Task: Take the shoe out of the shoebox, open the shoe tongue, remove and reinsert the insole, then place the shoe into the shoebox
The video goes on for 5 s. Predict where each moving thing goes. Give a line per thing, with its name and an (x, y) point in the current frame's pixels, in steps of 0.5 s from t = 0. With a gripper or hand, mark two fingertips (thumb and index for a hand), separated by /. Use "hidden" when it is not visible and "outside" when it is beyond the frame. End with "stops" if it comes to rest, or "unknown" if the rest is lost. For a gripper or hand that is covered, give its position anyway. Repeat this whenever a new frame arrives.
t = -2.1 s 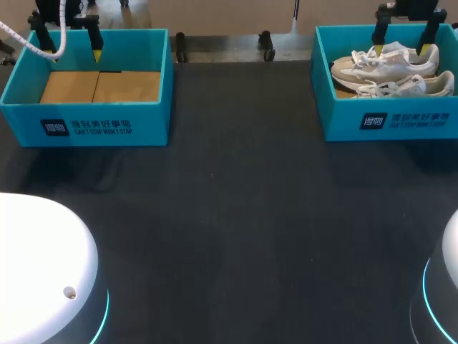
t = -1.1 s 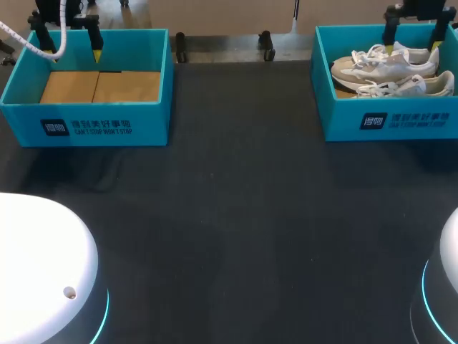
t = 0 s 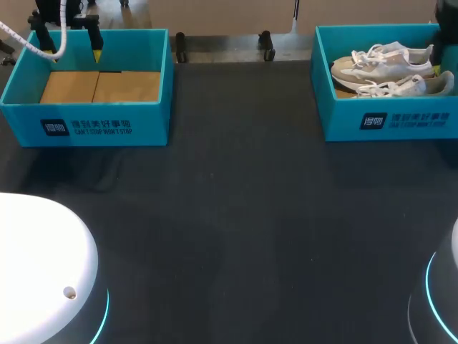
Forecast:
white sneaker: (399, 96) (399, 96) (399, 96) (399, 96) (400, 95) (401, 85) (400, 61) (396, 39) (394, 40) (375, 56) (333, 76)
robot's right gripper: (436, 72)/outside (444, 77)/outside (443, 86)/(457, 83) (440, 94)/(455, 90) (447, 96)/(453, 95) (455, 84)/outside outside outside outside (440, 45)/(444, 44) (403, 66)/(408, 66)

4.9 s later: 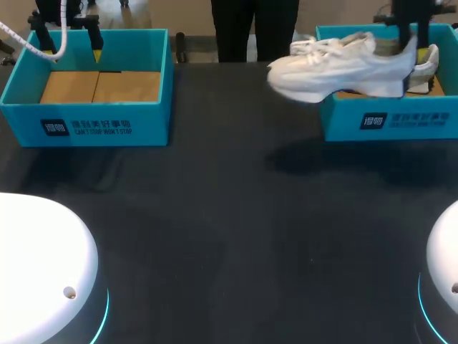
white sneaker: (344, 69) (289, 103) (254, 154) (248, 178) (240, 185) (234, 183) (240, 197) (245, 211) (247, 214) stops
robot's right gripper: (413, 61)/(418, 61) (364, 94)/(368, 94) (332, 142)/(337, 141) (328, 161)/(333, 160) (319, 167)/(324, 166) (311, 168)/(315, 167) (314, 183)/(318, 183) (313, 199)/(317, 199) (315, 208)/(318, 208) (303, 209)/(320, 209) (292, 181)/(332, 184)

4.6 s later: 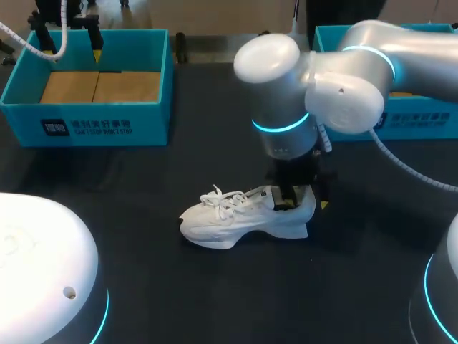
white sneaker: (248, 216) (248, 216) (248, 216) (250, 223) (252, 229) stops
human hand: outside outside (195, 195)/(180, 214) (234, 130)/(223, 146) (264, 71)/(257, 83) (260, 32)/(251, 41) (217, 8)/(207, 14) (114, 6)/(106, 11) (32, 4)/(26, 9) outside outside
robot's right gripper: (298, 205)/(320, 206) (293, 172)/(333, 176) (285, 165)/(326, 157) (289, 181)/(322, 158) (296, 185)/(321, 157) (304, 185)/(320, 153) (337, 194)/(333, 160) (364, 191)/(352, 157) (368, 192)/(356, 158) (368, 193)/(356, 158) (368, 200)/(357, 166)

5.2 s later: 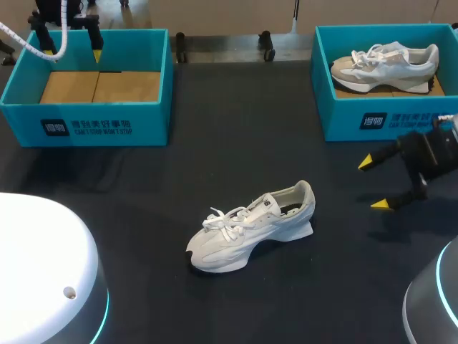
robot's right gripper: (372, 205)/(361, 171) (377, 214)/(370, 180) (378, 215)/(373, 181) (375, 213)/(371, 179) (359, 216)/(354, 182) (343, 213)/(335, 180) (330, 215)/(319, 183) (318, 217)/(305, 187) (308, 224)/(294, 194) (300, 230)/(286, 201) (297, 232)/(283, 204)

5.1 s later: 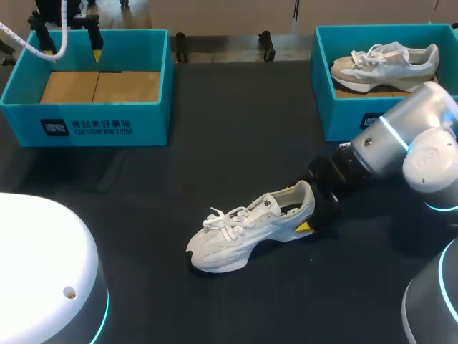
robot's left gripper: (59, 60)/(96, 59) (59, 60)/(96, 59) (59, 60)/(96, 59) (59, 60)/(96, 59) (59, 60)/(96, 59) (59, 60)/(96, 59) (59, 60)/(96, 59) (78, 72)/(117, 68) (110, 92)/(149, 85) (140, 111)/(178, 101) (177, 132)/(217, 124)
robot's right gripper: (296, 231)/(283, 205) (295, 231)/(285, 206) (302, 232)/(296, 205) (301, 236)/(299, 208) (299, 242)/(298, 214) stops

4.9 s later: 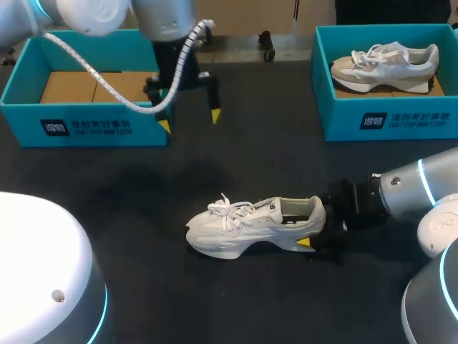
human hand: outside outside outside outside outside outside outside outside outside (373, 19)/(364, 22) (340, 14)/(332, 20)
robot's left gripper: (171, 128)/(210, 119) (201, 150)/(242, 145) (220, 168)/(262, 164) (220, 169)/(262, 164) (225, 178)/(267, 179) (239, 189)/(280, 195) (254, 196)/(293, 205) (249, 202)/(287, 213) (238, 204)/(275, 214) (228, 202)/(267, 209) (239, 210)/(255, 212)

